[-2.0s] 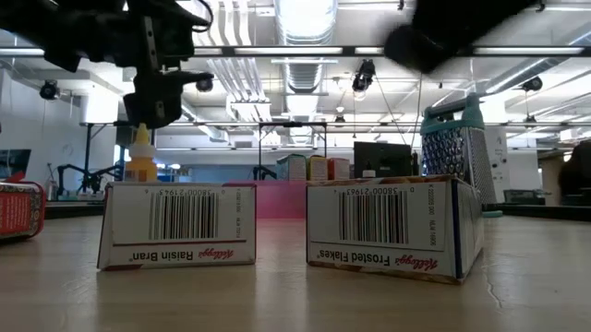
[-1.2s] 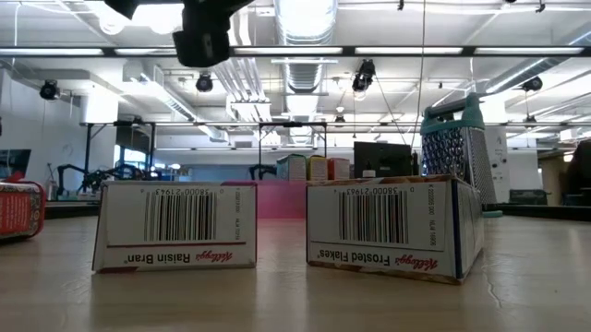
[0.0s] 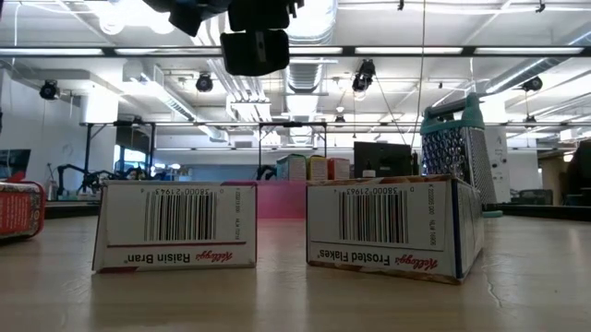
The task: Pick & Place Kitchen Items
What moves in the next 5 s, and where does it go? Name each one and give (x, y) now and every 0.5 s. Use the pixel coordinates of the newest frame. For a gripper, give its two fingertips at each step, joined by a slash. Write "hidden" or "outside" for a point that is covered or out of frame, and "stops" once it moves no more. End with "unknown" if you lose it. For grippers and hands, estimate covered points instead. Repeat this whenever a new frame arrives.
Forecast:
robot's left gripper: outside outside outside outside (308, 36)/(302, 11) outside outside outside outside outside outside

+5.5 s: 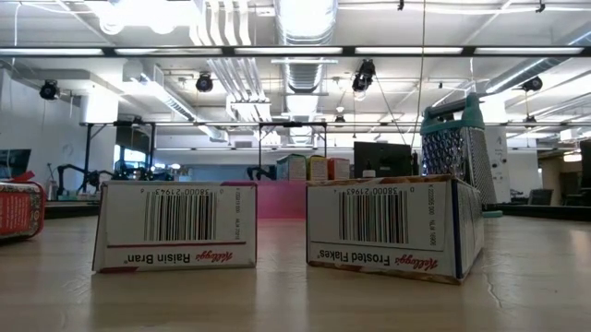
robot's left gripper: outside outside outside outside outside outside outside outside (262, 3)/outside (251, 3)/outside (251, 2)/outside
robot's right gripper: outside outside outside outside outside outside outside outside (377, 50)/(380, 51) (397, 123)/(401, 122) (396, 155)/(399, 154)

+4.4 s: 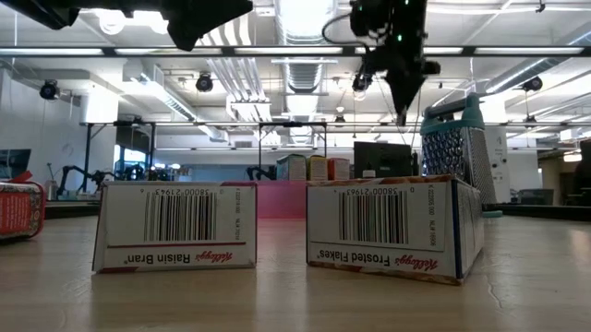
robot's right gripper: (400, 111)/(403, 111) (391, 150)/(394, 150) (395, 163)/(398, 163) (396, 168)/(399, 168) (391, 176)/(393, 176) (394, 170)/(395, 170) (404, 182)/(404, 181) (402, 187)/(401, 186) (405, 194)/(404, 193) (407, 201)/(406, 201) (406, 202)/(405, 200)

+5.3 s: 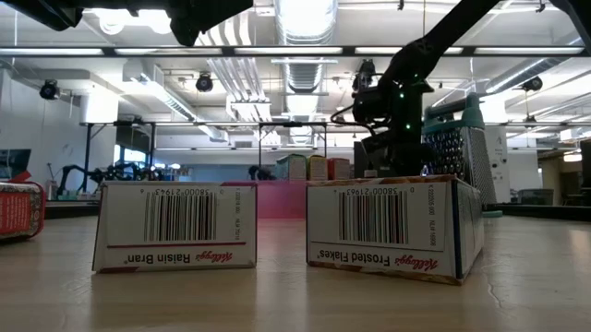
robot's left gripper: (253, 3)/outside (253, 4)/outside (253, 17)/outside (189, 88)/(170, 82) (175, 119)/(141, 123) (189, 180)/(146, 187) (191, 207)/(151, 214) (171, 221)/(131, 226) (165, 227)/(125, 233) (160, 229)/(134, 233) (174, 173)/(154, 170)
robot's right gripper: (405, 199)/(403, 197) (405, 186)/(403, 185) (404, 152)/(403, 152) (401, 95)/(401, 95) (402, 85)/(401, 87) (401, 85)/(400, 88) (407, 95)/(406, 96) (408, 97)/(407, 99) (406, 97)/(405, 98) (405, 96)/(405, 98) (392, 69)/(390, 70)

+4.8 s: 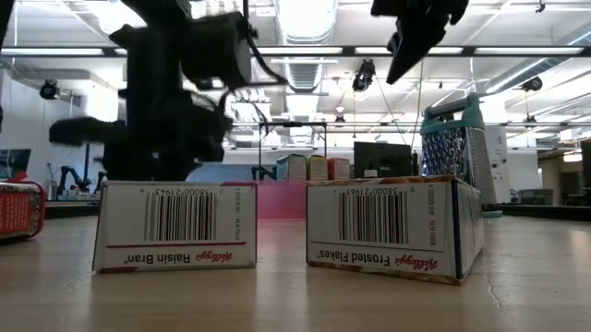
orange glue bottle: hidden hidden (159, 2) (161, 4) hidden hidden hidden hidden hidden (279, 6) (378, 83)
robot's left gripper: (163, 217)/(141, 219) (207, 65)/(188, 39) outside (185, 3)/outside outside outside outside outside outside outside (266, 53)/(257, 23)
robot's right gripper: (392, 83)/(391, 85) (368, 9)/(367, 10) outside outside outside outside outside outside outside outside (386, 48)/(383, 56)

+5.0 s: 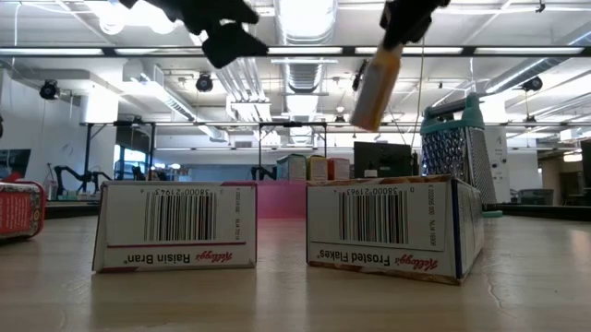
orange glue bottle: (378, 83) (379, 115) (385, 148) (382, 159) (382, 166) (384, 169) (386, 172) (389, 179) (391, 185) stops
robot's left gripper: (266, 53)/(257, 23) (264, 43)/(260, 16) stops
robot's right gripper: (386, 48)/(383, 56) (378, 96)/(382, 99) (382, 128)/(386, 130) (377, 143)/(381, 144) (376, 146)/(380, 147) (377, 148)/(381, 150) (381, 156)/(385, 158) (383, 162)/(388, 164) (387, 170)/(392, 172) (385, 170)/(391, 172) (381, 163)/(389, 165)

